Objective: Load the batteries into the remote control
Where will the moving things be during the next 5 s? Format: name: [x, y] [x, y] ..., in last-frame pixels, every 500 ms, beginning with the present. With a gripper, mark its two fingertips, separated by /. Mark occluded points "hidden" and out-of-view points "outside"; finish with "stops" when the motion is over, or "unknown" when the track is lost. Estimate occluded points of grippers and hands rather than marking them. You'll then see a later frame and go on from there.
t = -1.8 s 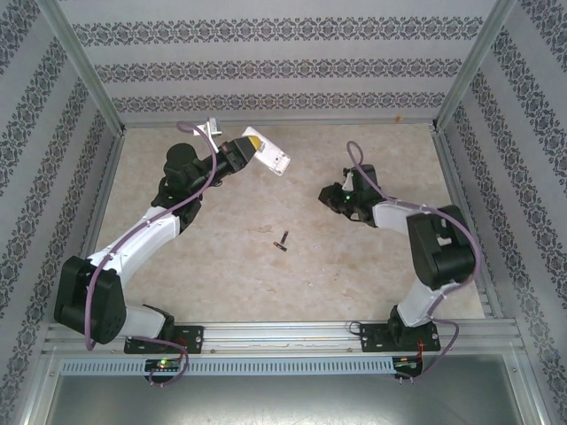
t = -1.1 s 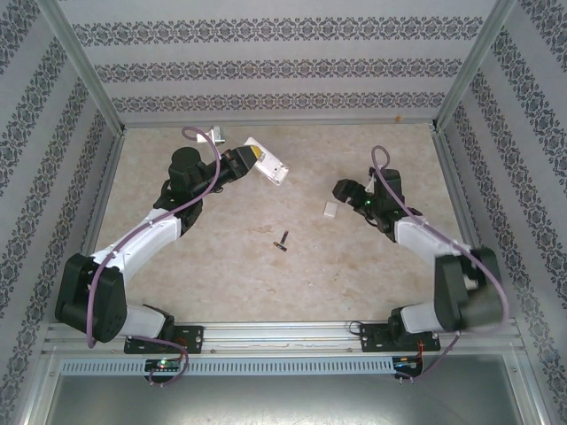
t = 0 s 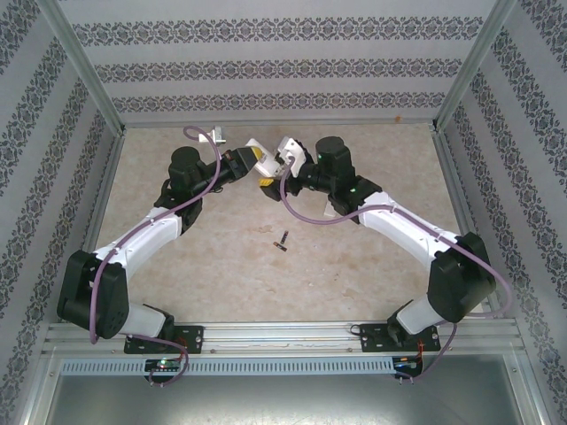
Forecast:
white remote control: [268, 160] [265, 175] [257, 198] [249, 220] [250, 223] stops
robot's left gripper: [259, 153]/[260, 152] [247, 154]/[257, 149] [195, 178]/[223, 173] [201, 191]/[228, 185] [206, 194]/[233, 188] [217, 211]/[241, 205] [219, 218]/[243, 212] [223, 220]/[246, 215] [230, 223]/[251, 216] [230, 222]/[250, 215] [228, 213]/[249, 206]
robot's right gripper: [261, 179]/[277, 153] [269, 171]/[275, 159] [259, 219]/[258, 207] [255, 231]/[255, 216] [250, 210]/[258, 193] [270, 240]/[281, 236] [277, 250]/[286, 247] [278, 250]/[281, 249] [265, 227]/[265, 228] [264, 219]/[266, 219] [275, 222]/[275, 221]

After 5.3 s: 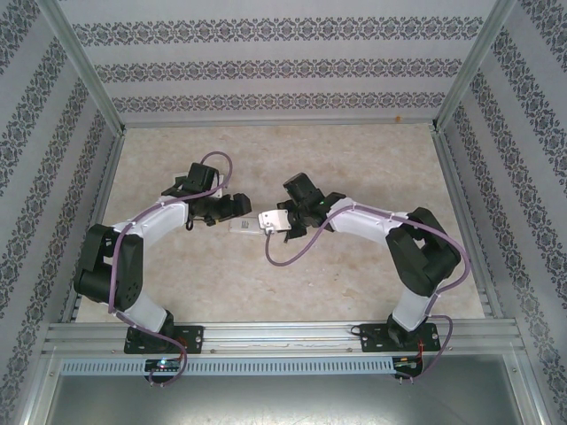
robot's right gripper: [277, 225]/[276, 224] [276, 261]/[273, 257] [274, 262]/[269, 252] [265, 236]/[276, 237] [269, 260]/[278, 265] [260, 247]/[270, 252] [254, 248]/[264, 253] [262, 251]/[263, 251] [268, 229]/[271, 230] stops

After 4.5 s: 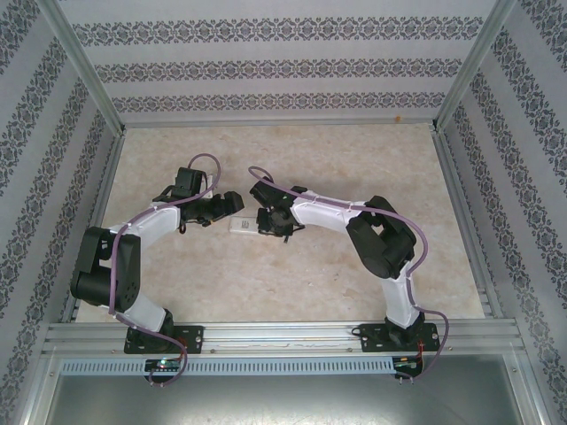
robot's left gripper: [223, 215]/[242, 206] [225, 217]/[243, 208] [227, 225]/[245, 216] [228, 226]/[238, 221] [228, 226]/[236, 222] [228, 226]/[236, 222] [228, 226]/[236, 221] [228, 226]/[241, 219] stops
robot's right gripper: [265, 230]/[271, 231] [265, 229]/[269, 230] [266, 228]/[267, 228] [266, 226]/[267, 226] [266, 225]/[266, 225] [265, 224]/[266, 224] [261, 222]/[263, 222] [261, 218]/[268, 217] [269, 226]/[277, 223] [267, 223]/[270, 222] [265, 222]/[268, 220]

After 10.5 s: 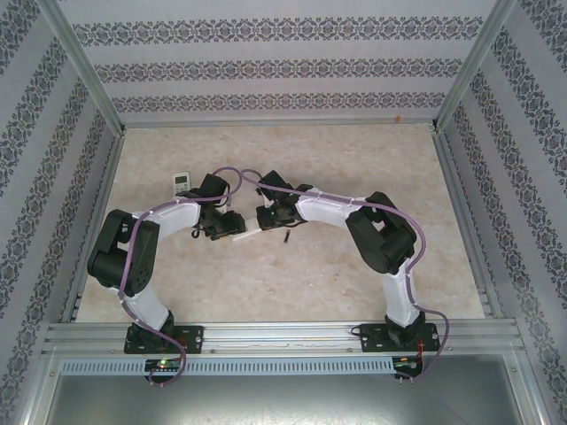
robot's right gripper: [263, 222]/[266, 222] [262, 223]/[266, 222] [260, 221]/[268, 220] [261, 216]/[267, 214] [264, 218]/[267, 217] [263, 221]/[265, 221] [269, 215]/[277, 214] [285, 231]/[294, 232] [285, 228]/[287, 228] [266, 204]/[268, 204] [264, 215]/[265, 214]

